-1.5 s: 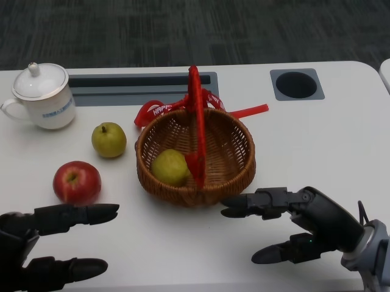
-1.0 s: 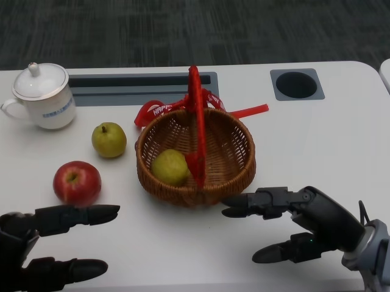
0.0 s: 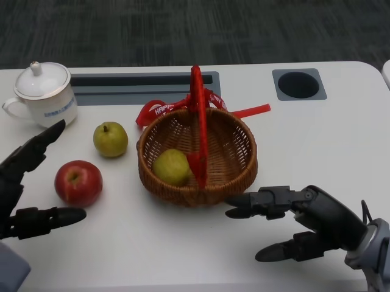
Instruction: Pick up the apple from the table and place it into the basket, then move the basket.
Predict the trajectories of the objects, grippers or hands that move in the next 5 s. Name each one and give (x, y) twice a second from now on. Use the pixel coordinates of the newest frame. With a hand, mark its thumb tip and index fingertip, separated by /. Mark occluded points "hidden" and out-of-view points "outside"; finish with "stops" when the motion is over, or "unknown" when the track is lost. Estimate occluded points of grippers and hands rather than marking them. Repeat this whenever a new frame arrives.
red apple: (78, 184) (77, 182) (76, 180) (76, 178) (85, 171) (91, 156) (115, 136) (154, 116) (173, 152) (206, 151) (218, 153)
left robot hand: (86, 214)/(65, 121) (90, 207)/(68, 128) (94, 201)/(71, 135) (98, 195)/(75, 142) (107, 194)/(87, 134) (113, 186)/(92, 113) (135, 167)/(117, 92) (168, 145)/(160, 75) (171, 158)/(175, 86) (160, 163)/(166, 77) (146, 179)/(152, 91)
right robot hand: (255, 257)/(225, 201) (257, 257)/(227, 200) (259, 256)/(229, 199) (261, 255)/(231, 198) (262, 254)/(232, 198) (261, 254)/(231, 199) (259, 252)/(229, 201) (258, 250)/(227, 201) (266, 242)/(238, 193) (281, 212)/(246, 162) (271, 200)/(232, 155)

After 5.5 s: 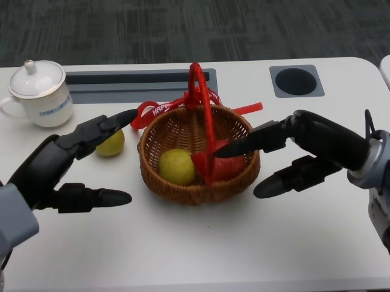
red apple: (224, 161) (222, 151) (221, 155) (219, 150) (224, 145) (225, 141) (233, 135) (259, 121) (290, 109) (313, 109) (322, 108)
wicker basket with red handle: (199, 148) (200, 148) (200, 148) (198, 147) (201, 140) (203, 136) (212, 128) (239, 107) (276, 92) (305, 88) (316, 86)
left robot hand: (131, 198)/(137, 112) (123, 201)/(126, 113) (124, 196)/(123, 109) (126, 189)/(122, 103) (124, 187)/(116, 100) (122, 189)/(112, 101) (120, 193)/(109, 106) (113, 207)/(102, 121) (101, 260)/(90, 167) (96, 287)/(85, 211) (100, 287)/(91, 217)
right robot hand: (254, 193)/(214, 154) (258, 187)/(211, 161) (261, 200)/(215, 182) (256, 202)/(213, 191) (245, 208)/(205, 197) (239, 202)/(204, 194) (238, 187)/(210, 186) (257, 163)/(228, 164) (278, 142)/(250, 139) (292, 136)/(266, 130) (298, 133)/(274, 113)

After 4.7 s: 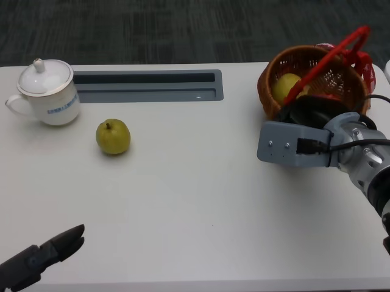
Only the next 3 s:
red apple: (321, 109) (322, 107) (323, 105) (325, 103) stops
left robot hand: (94, 291)/(83, 226) (103, 284)/(96, 210) (112, 277)/(109, 194) (116, 267)/(115, 181) (113, 258)/(112, 173) (110, 258)/(110, 172) (107, 256)/(110, 174)
right robot hand: (297, 135)/(271, 128) (299, 131)/(275, 103) (301, 127)/(280, 78) (294, 147)/(267, 83) (270, 198)/(231, 130) (240, 225)/(205, 162) (233, 234)/(199, 170)

